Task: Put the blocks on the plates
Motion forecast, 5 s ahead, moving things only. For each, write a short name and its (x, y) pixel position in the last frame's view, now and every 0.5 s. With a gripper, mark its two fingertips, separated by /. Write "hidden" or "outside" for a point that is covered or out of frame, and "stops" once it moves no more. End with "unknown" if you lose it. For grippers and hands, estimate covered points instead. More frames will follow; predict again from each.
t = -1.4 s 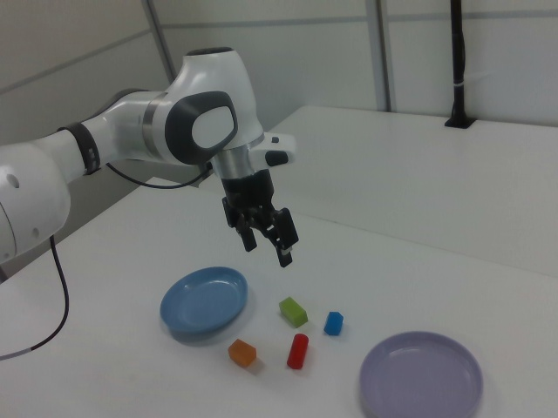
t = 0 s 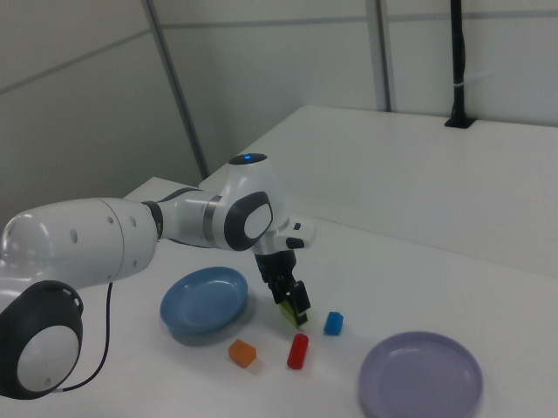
green block: (293, 312) (259, 301) (224, 289) (210, 285) (220, 289) (224, 291) hidden hidden hidden hidden hidden
gripper: (302, 322)/(281, 303) (303, 322)/(289, 308) (248, 285)/(232, 274) (218, 288)/(201, 280) (228, 290)/(207, 281) (245, 297)/(216, 291) (252, 322)/(218, 316) (267, 350)/(232, 342) (254, 346)/(218, 339) (258, 348)/(223, 342) (257, 353)/(226, 347)

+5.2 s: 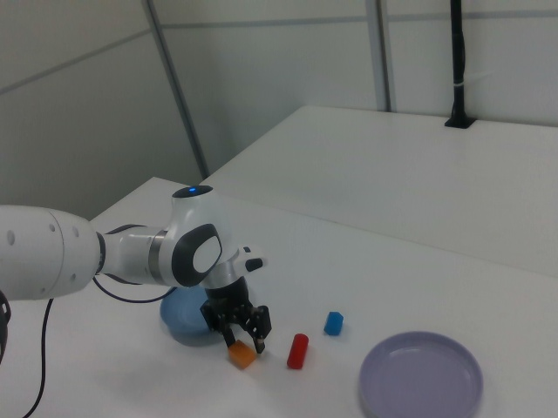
orange block: (242, 354) (242, 354) (242, 354) (242, 354) (242, 354) (242, 354) (242, 351) (241, 336) (233, 327) (221, 321) (209, 316)
gripper: (261, 350)/(234, 346) (271, 348)/(232, 348) (275, 346)/(242, 336) (276, 339)/(246, 326) (284, 344)/(253, 328) (260, 347)/(229, 332) (258, 361)/(228, 349) (254, 360)/(235, 353) (227, 313)/(209, 308) (208, 315)/(189, 311) (239, 303)/(207, 297)

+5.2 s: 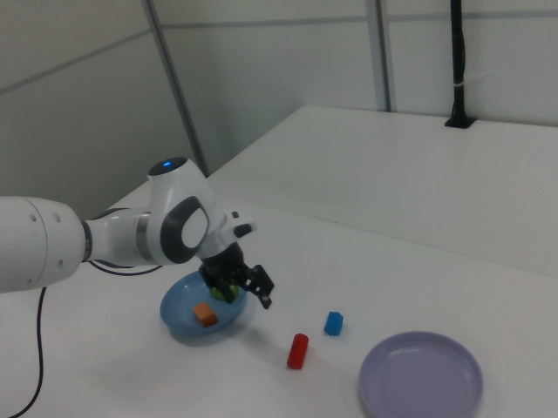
red cylinder block: (298, 351) (298, 351) (317, 353) (362, 359) (384, 367) (395, 375) (406, 384) stops
blue cube block: (334, 323) (334, 323) (334, 323) (334, 323) (334, 323) (334, 323) (334, 323) (337, 324) (334, 322) (331, 318) (361, 330)
gripper: (266, 305)/(233, 300) (313, 336)/(278, 331) (310, 354)/(296, 353) (364, 350)/(348, 348) (416, 386)/(398, 383) (422, 376)/(395, 372) (373, 330)/(332, 324) (362, 343)/(330, 336) (343, 333)/(314, 326) (341, 324)/(325, 320) (395, 328)/(378, 323)

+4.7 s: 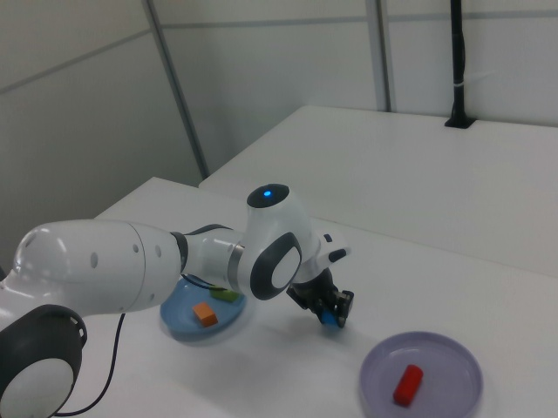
blue cube block: (330, 317) (378, 337) (427, 356) (437, 360) stops
gripper: (342, 324)/(327, 321) (431, 345)/(413, 338) (440, 364)/(418, 355) (425, 342)/(384, 323) (288, 262)/(252, 247) (248, 247)/(213, 234) (250, 250)/(214, 237) (252, 252)/(216, 239) stops

